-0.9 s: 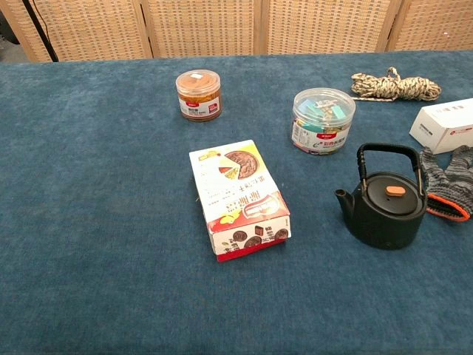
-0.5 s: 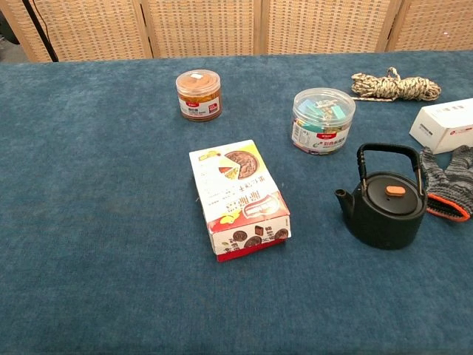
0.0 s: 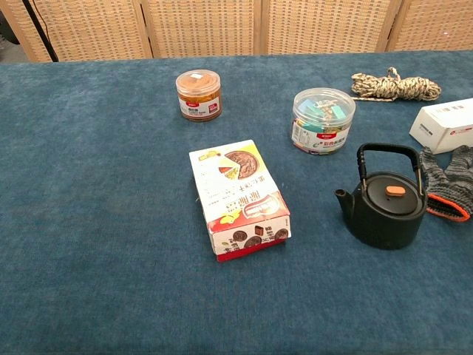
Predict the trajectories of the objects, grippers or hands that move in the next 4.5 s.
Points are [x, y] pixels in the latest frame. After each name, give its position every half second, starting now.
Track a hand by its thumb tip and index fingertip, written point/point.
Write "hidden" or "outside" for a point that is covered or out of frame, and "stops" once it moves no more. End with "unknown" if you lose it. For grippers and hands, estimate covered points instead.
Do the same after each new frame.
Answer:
black teapot lid with orange knob: [392, 195] [392, 195] [392, 195] [392, 195] [392, 195] [392, 195] [395, 192] [422, 129] hidden hidden
right robot hand: outside [429, 180]/[405, 132] [383, 194]/[363, 159] [391, 195]/[379, 175] [394, 194]/[383, 183] [395, 197]/[389, 185] [396, 192]/[392, 182] [426, 128]/[421, 116] outside outside

